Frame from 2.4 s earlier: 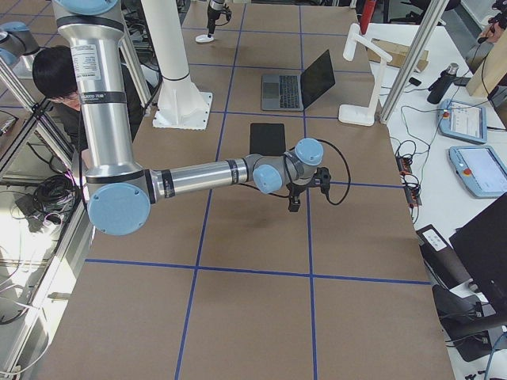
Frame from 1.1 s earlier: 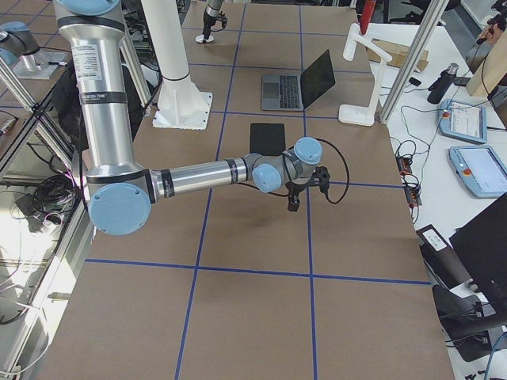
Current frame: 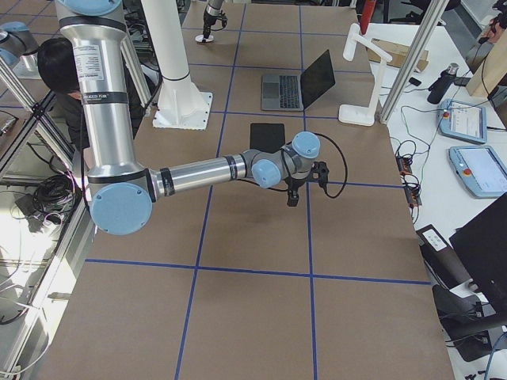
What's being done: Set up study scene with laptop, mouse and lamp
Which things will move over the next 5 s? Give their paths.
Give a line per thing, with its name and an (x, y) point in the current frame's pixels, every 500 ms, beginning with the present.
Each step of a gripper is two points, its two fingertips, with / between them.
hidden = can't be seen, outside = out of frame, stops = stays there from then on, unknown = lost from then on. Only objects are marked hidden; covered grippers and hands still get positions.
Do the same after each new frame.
white computer mouse: (204, 39) (206, 42) (208, 46) (214, 53) (226, 71) (239, 89) (252, 109) (259, 119) (267, 128) stops
robot's left gripper: (201, 37)/(202, 42) (201, 34)/(201, 38) (200, 34)/(202, 38) (211, 54)/(213, 58) (224, 69)/(227, 74) (236, 87)/(240, 93) (249, 108)/(252, 115) (259, 121)/(261, 129) (265, 127)/(266, 135) stops

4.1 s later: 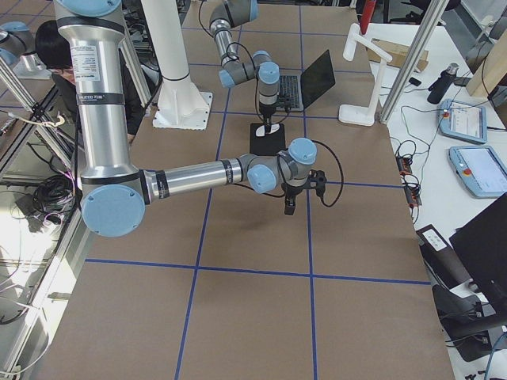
robot's left gripper: (266, 127)/(267, 135) (267, 128)/(266, 136) (266, 127)/(265, 137) (267, 124)/(266, 137) (277, 107)/(277, 119) (283, 71)/(281, 82) (286, 25)/(283, 34) outside outside outside outside
robot's right gripper: (288, 191)/(287, 212) (287, 192)/(287, 212) (288, 192)/(287, 213) (287, 192)/(287, 213) (290, 194)/(290, 215) (294, 201)/(292, 222) (298, 216)/(295, 237) (296, 220)/(292, 243) (289, 219)/(283, 242) (288, 218)/(281, 243) (282, 226)/(274, 252)

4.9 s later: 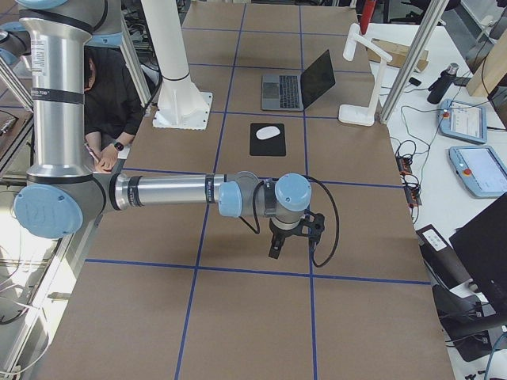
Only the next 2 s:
robot's right gripper: (282, 226)/(275, 252) (281, 230)/(275, 256) (276, 237)/(271, 263) stops

